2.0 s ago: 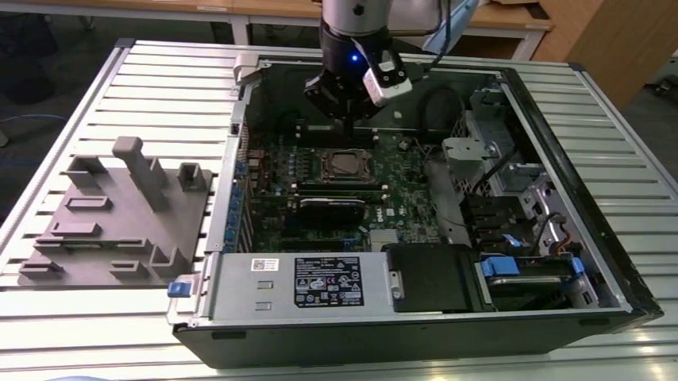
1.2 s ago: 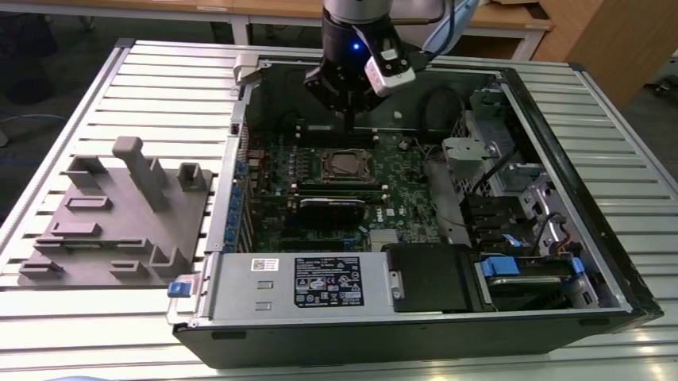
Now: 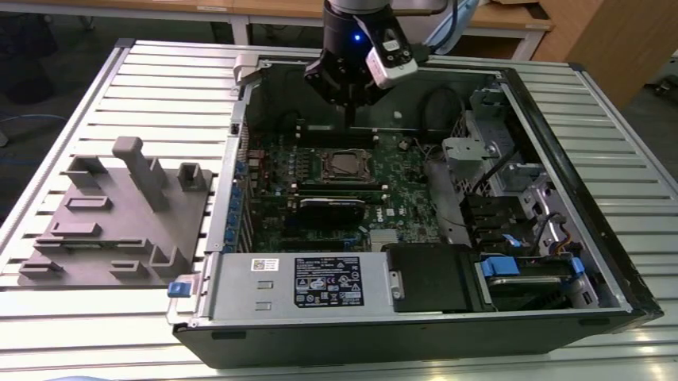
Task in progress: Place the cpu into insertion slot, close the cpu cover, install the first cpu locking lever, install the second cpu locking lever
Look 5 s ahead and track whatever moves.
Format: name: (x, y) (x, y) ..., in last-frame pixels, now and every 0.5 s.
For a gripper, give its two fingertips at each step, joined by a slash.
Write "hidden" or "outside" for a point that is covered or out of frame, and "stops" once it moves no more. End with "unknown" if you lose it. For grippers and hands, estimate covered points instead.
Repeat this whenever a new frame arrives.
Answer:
gripper: (349, 125)/(349, 125) (349, 125)/(349, 125) (349, 125)/(349, 125) (350, 126)/(350, 126) (351, 127)/(351, 127) (351, 127)/(351, 127) (352, 128)/(352, 128) (352, 129)/(352, 129) (352, 130)/(352, 130) (353, 131)/(352, 131) (356, 140)/(356, 140)

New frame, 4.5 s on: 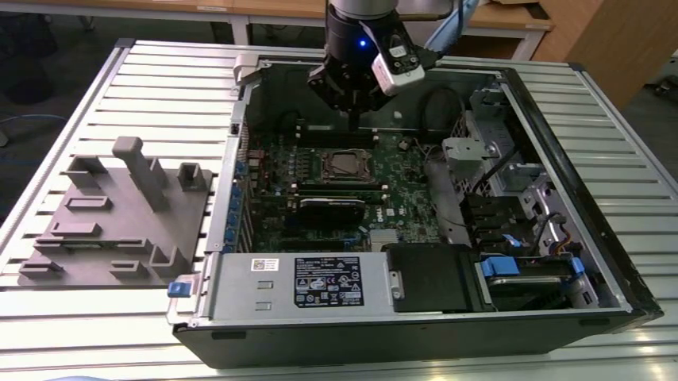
gripper: (353, 131)/(352, 131) (356, 140)/(356, 140) stops

